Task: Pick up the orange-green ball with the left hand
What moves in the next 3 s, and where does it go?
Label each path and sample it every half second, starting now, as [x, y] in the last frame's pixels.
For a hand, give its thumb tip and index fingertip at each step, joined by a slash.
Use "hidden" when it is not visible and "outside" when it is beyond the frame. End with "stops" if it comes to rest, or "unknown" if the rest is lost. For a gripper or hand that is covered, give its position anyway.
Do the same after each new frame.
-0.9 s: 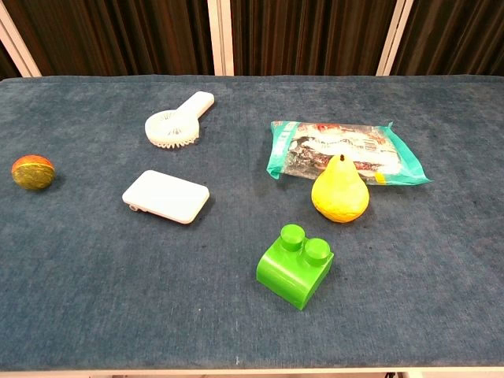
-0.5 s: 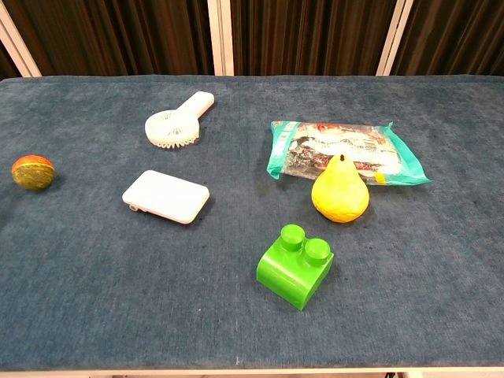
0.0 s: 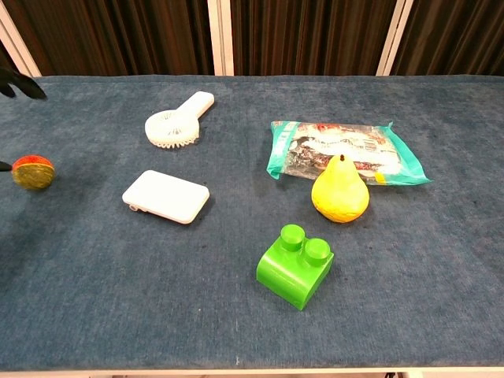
orange-green ball: [33, 172] [33, 172] [35, 173] [73, 197] [127, 238] [124, 250] [121, 242]
left robot hand: [11, 168]/[45, 98] [43, 187]/[62, 146] [51, 187]/[57, 158] [87, 216]/[92, 186] [137, 264]/[150, 230] [136, 288]/[175, 239] [82, 231]/[134, 134]

